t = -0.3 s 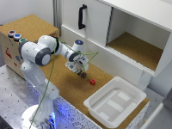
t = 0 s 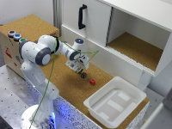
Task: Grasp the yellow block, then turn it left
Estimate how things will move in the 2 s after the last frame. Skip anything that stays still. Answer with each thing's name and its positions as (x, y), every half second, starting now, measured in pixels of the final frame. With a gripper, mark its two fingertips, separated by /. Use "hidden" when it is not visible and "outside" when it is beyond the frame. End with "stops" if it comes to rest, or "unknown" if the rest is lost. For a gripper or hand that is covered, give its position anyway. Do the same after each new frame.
yellow block: (79, 71) (73, 66) (73, 65) (74, 66) (71, 66)
gripper: (81, 68)/(78, 66) (77, 63)/(74, 62) (75, 62)/(71, 62) (76, 62)/(73, 64) (72, 62)/(70, 64)

